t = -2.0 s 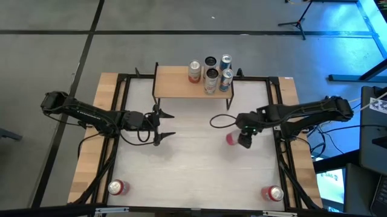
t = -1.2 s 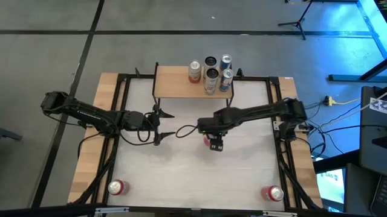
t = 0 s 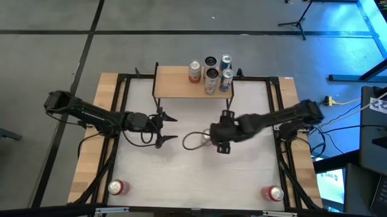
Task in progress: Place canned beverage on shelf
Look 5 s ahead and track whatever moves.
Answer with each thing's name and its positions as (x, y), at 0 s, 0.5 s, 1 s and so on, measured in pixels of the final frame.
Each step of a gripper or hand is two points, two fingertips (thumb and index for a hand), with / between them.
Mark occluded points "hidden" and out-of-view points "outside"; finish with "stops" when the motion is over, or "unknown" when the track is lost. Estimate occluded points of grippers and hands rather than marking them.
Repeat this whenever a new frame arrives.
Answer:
silver and pink can: (207, 137) (207, 137) (207, 137) (207, 137) (206, 136) (206, 136) (193, 107) (192, 84) stops
robot's left gripper: (178, 122)/(178, 136) (192, 126)/(191, 141) (205, 128)/(205, 142) (211, 129)/(211, 143) (211, 131)/(211, 144) (208, 129)/(208, 140) (195, 99)/(197, 111) (192, 75)/(195, 86) (195, 76)/(198, 86) stops
robot's right gripper: (217, 137)/(219, 124) (221, 149)/(223, 136) (221, 143)/(225, 131) (221, 142)/(225, 131) (221, 142)/(225, 131) (221, 142)/(225, 131) (221, 142)/(225, 130) stops

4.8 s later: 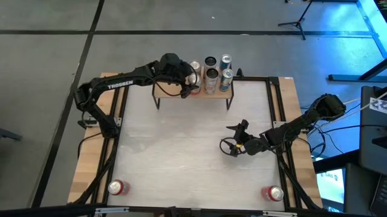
red soda can: (119, 187) (119, 187) (119, 187) (119, 187) (119, 187) (119, 187) (119, 187) (120, 187) (128, 183) (147, 168) (166, 151)
robot's left gripper: (196, 75)/(199, 87) (195, 73)/(198, 86) (186, 84)/(188, 100) (168, 124)/(172, 139) (138, 162)/(147, 173) (111, 178)/(124, 186) (108, 182)/(121, 189) (112, 183)/(123, 191) (123, 178)/(130, 187) (142, 161)/(147, 172) (163, 141)/(162, 153)
robot's right gripper: (222, 139)/(226, 127) (222, 139)/(226, 128) (221, 140)/(226, 128) (219, 151)/(221, 138) (221, 167)/(220, 152) (217, 176)/(216, 161) (215, 180)/(214, 165) (215, 179)/(214, 165) (215, 179)/(214, 165) (219, 179)/(216, 164) (216, 161)/(216, 147)

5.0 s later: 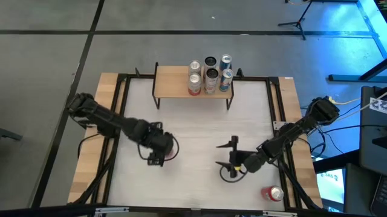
red soda can: (166, 151) (169, 139) (168, 139) (167, 139) (166, 139) stops
robot's left gripper: (163, 141)/(162, 153) (168, 129)/(165, 140) (167, 129)/(164, 139) (166, 129)/(163, 141) (166, 126)/(162, 139) (166, 125)/(166, 140) (175, 123)/(176, 139) (168, 123)/(171, 139) (161, 123)/(166, 138) (162, 126)/(167, 140) (165, 130)/(166, 140)
robot's right gripper: (216, 161)/(216, 147) (212, 145)/(215, 132) (211, 138)/(214, 125) stops

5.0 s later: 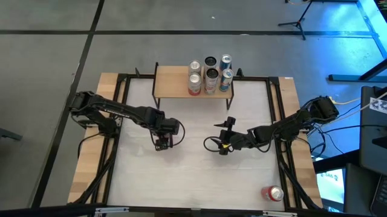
red soda can: (164, 136) (173, 129) (176, 104) (177, 83) (178, 71) (179, 72) (180, 72) (179, 71) (179, 71) stops
human hand: outside outside outside outside (143, 215)/(145, 202) (141, 212)/(146, 198) (140, 211)/(147, 196) (142, 208)/(147, 193) (142, 203)/(144, 190) (142, 202)/(142, 191) (138, 212)/(138, 204)
robot's left gripper: (165, 130)/(166, 140) (170, 120)/(171, 132) (174, 96)/(173, 109) (173, 74)/(174, 85) (176, 63)/(177, 74) (177, 64)/(177, 75) (177, 64)/(177, 75) (179, 63)/(178, 74) (179, 62)/(179, 75) (174, 56)/(175, 70) (176, 56)/(176, 71)

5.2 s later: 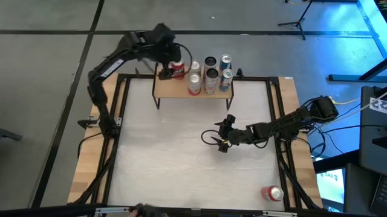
robot's left gripper: (177, 55)/(177, 70) (181, 88)/(178, 105) (183, 124)/(181, 140) (183, 146)/(180, 162) (186, 156)/(183, 172) (185, 166)/(182, 184) (182, 174)/(178, 192) stops
robot's right gripper: (211, 136)/(215, 124) (212, 140)/(214, 128) (216, 153)/(218, 139) (231, 163)/(233, 149) (247, 176)/(253, 164) (270, 192)/(281, 184) (270, 197)/(280, 189) (271, 199)/(281, 190) (270, 200)/(280, 191) (270, 193)/(281, 184) (269, 195)/(278, 185)

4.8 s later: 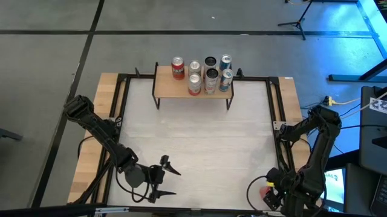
red soda can: (270, 193) (270, 194) (270, 194) (270, 194) (270, 194) (270, 194) (270, 195) (271, 197) (253, 182) (235, 168) (224, 160)
robot's left gripper: (181, 176)/(177, 193) (181, 176)/(176, 193) (181, 176)/(176, 193) (181, 176)/(176, 193) (181, 176)/(176, 193) (181, 176)/(176, 193) (181, 176)/(176, 193) (181, 176)/(176, 193) (181, 176)/(176, 193) (181, 176)/(176, 194) (186, 160)/(184, 177)
robot's right gripper: (269, 196)/(278, 187) (268, 197)/(277, 187) (267, 198)/(276, 188) (267, 198)/(276, 187) (267, 198)/(275, 187) (266, 199)/(276, 186) (269, 201)/(277, 190) (269, 202)/(277, 192) (262, 200)/(268, 189) (237, 182)/(241, 170) (221, 154)/(225, 143)

